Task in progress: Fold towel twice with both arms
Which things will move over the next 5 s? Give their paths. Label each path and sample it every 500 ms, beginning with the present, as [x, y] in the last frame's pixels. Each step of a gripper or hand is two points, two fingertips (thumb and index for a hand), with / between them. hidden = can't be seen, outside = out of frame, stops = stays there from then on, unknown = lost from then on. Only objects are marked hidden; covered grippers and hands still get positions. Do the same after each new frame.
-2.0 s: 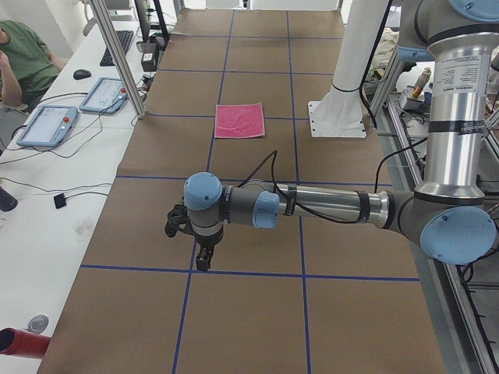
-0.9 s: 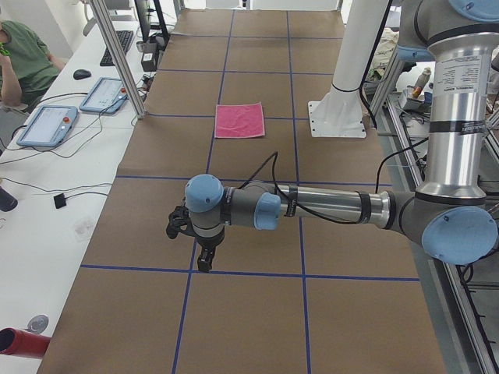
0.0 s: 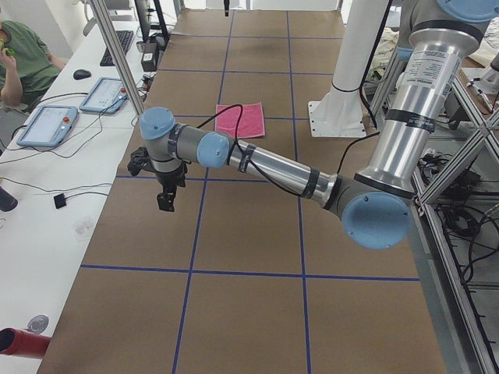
hand on the left: [9, 51]/[2, 41] [8, 54]/[3, 48] [7, 54]/[3, 49] outside outside outside outside outside [6, 55]/[2, 49] [8, 55]/[3, 51] [10, 58]/[5, 52]
robot's left gripper: [173, 211]/[183, 188] [195, 167]/[201, 148] [214, 148]/[214, 129] [242, 132]/[237, 115] [260, 129]/[254, 113] [265, 132]/[259, 116] [264, 135]/[258, 120] [262, 134]/[258, 125] [261, 133]/[258, 125] [260, 129]/[260, 128] [260, 128]/[260, 128]
robot's right gripper: [230, 15]/[230, 9] [226, 37]/[226, 31] [231, 59]/[232, 54] [238, 72]/[240, 69] [244, 81]/[248, 78] [251, 89]/[254, 86] [254, 92]/[257, 88] [255, 92]/[257, 88] [255, 91]/[257, 88] [257, 93]/[259, 90] [263, 99]/[265, 95]

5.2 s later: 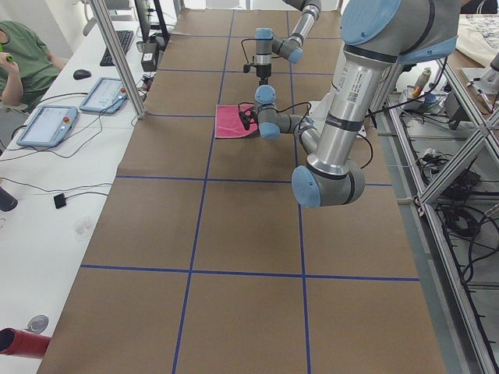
pink and grey towel: [239, 121] [239, 121] [239, 121] [239, 121] [239, 121] [239, 120] [238, 120] [232, 120] [227, 121] stops
hand on the left: [10, 58]/[5, 53] [9, 57]/[5, 52] [8, 56]/[4, 51] [7, 56]/[3, 51] [7, 55]/[3, 51] [7, 55]/[3, 51] [7, 55]/[4, 51] [8, 55]/[5, 51] [11, 55]/[7, 51] [20, 61]/[17, 58] [33, 77]/[36, 76]
hand on the right: outside outside outside outside outside outside outside outside [57, 72]/[61, 73] [50, 74]/[56, 77] [42, 77]/[47, 82]
robot's left gripper: [260, 128]/[260, 128] [260, 129]/[260, 129] [260, 129]/[260, 129] [260, 128]/[260, 128] [260, 128]/[260, 128] [261, 127]/[260, 127] [260, 126]/[260, 126] [249, 125]/[249, 125] [236, 122]/[236, 122] [227, 126]/[226, 126] [222, 129]/[221, 129]
robot's right gripper: [264, 101]/[266, 97] [264, 104]/[266, 100] [261, 104]/[264, 100] [257, 106]/[260, 102] [257, 106]/[259, 104] [258, 104]/[258, 104] [257, 102]/[257, 102] [249, 99]/[249, 99] [239, 99]/[239, 99] [228, 97]/[228, 97] [219, 98]/[219, 98]

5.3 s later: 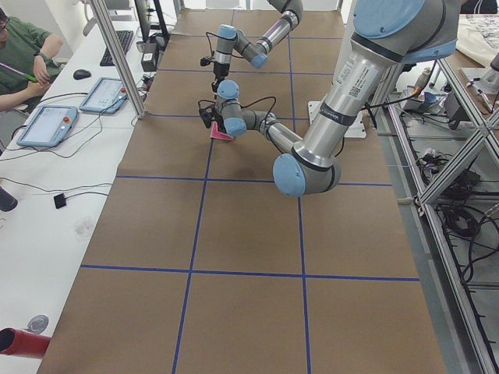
hand on the left: [41, 87]/[48, 87] [40, 90]/[48, 89] [38, 91]/[44, 93] [38, 84]/[44, 86] [37, 76]/[43, 80] stops
hand on the right: [37, 79]/[42, 85] [29, 80]/[35, 87] [30, 86]/[36, 92] [29, 89]/[36, 96] [29, 93]/[35, 99] stops
robot's left gripper: [221, 128]/[221, 128] [220, 125]/[220, 125] [227, 120]/[227, 120] [231, 121]/[231, 121] [230, 124]/[230, 124] [227, 128]/[227, 128] [224, 128]/[224, 128] [221, 129]/[221, 129] [221, 131]/[217, 124] [222, 133]/[214, 118] [218, 130]/[210, 115]
robot's right gripper: [218, 98]/[218, 98] [221, 96]/[221, 96] [229, 92]/[229, 92] [231, 94]/[231, 94] [229, 96]/[229, 96] [227, 97]/[227, 97] [227, 98]/[227, 98] [226, 98]/[226, 98] [226, 98]/[226, 98] [223, 97]/[229, 94] [222, 95]/[231, 92]

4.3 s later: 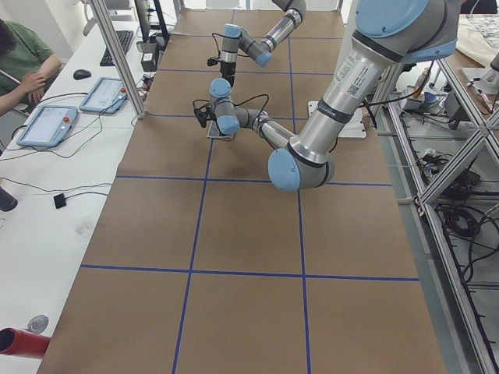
pink and grey towel: [222, 122] [222, 122] [223, 122] [223, 122] [223, 122] [226, 121] [229, 119] [235, 120] [243, 123] [250, 126] [251, 128]
robot's left gripper: [222, 133]/[215, 120] [220, 132]/[212, 117] [214, 130]/[205, 114] [211, 129]/[202, 113] [210, 129]/[202, 114] [210, 130]/[201, 114] [207, 130]/[198, 114] [205, 132]/[196, 116] stops
robot's right gripper: [224, 98]/[228, 95] [222, 95]/[229, 92] [224, 97]/[234, 94] [230, 104]/[240, 99] [232, 106]/[240, 103] [236, 106]/[237, 106] [241, 101]/[241, 101] [254, 101]/[254, 101] [269, 110]/[269, 110] [269, 118]/[269, 118] [262, 114]/[266, 112]

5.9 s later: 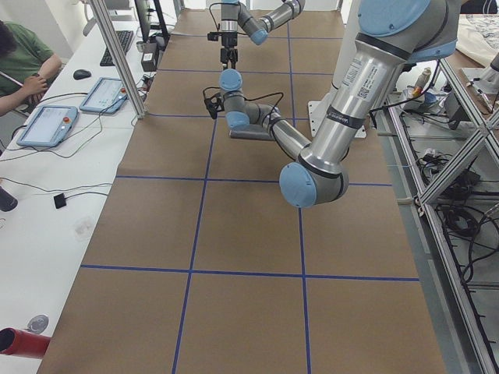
pink and grey towel: [253, 130] [253, 130] [253, 130] [253, 130] [253, 130] [253, 130] [253, 130] [254, 129] [256, 128] [248, 128] [240, 128]
hand on the right: [28, 98]/[33, 103] [29, 98]/[33, 103] [29, 98]/[34, 103] outside outside [30, 77]/[31, 82] stops
robot's left gripper: [235, 122]/[227, 105] [263, 131]/[256, 115] [271, 135]/[264, 119] [274, 137]/[267, 121] [278, 138]/[271, 122] [279, 139]/[273, 124] [278, 138]/[274, 128] [277, 132]/[276, 130] [278, 122]/[278, 122] [258, 124]/[258, 123] [239, 125]/[239, 125]

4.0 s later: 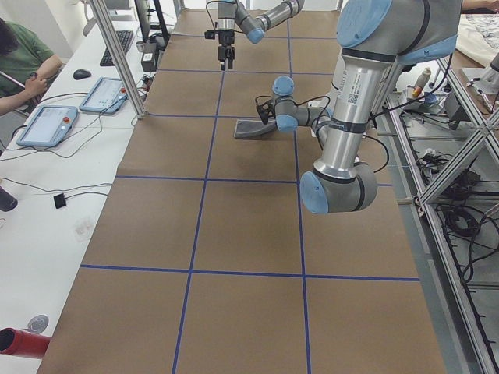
pink and grey towel: [257, 128] [248, 128] [240, 128] [235, 127] [233, 126] [230, 124] stops
hand on the left: [39, 77]/[47, 82] [39, 77]/[47, 82] [39, 77]/[47, 82] [39, 77]/[47, 82] [39, 77]/[47, 82] [39, 77]/[47, 82] [39, 81]/[47, 84] [40, 86]/[47, 87] [41, 90]/[48, 90] stops
hand on the right: [30, 77]/[31, 82] [30, 77]/[31, 82] [30, 77]/[31, 82] [30, 77]/[31, 82] [30, 77]/[31, 82] [30, 77]/[31, 82] [31, 76]/[31, 81] [32, 76]/[31, 80] [33, 75]/[30, 79] [36, 69]/[32, 72] [40, 71]/[37, 75]
robot's left gripper: [278, 122]/[278, 122] [257, 124]/[257, 124] [239, 125]/[239, 125] [235, 119]/[235, 119] [232, 113]/[232, 113] [229, 113]/[229, 112] [227, 115]/[227, 115] [223, 118]/[223, 118] [225, 119]/[221, 114] [228, 122]/[218, 108] [225, 121]/[215, 107]

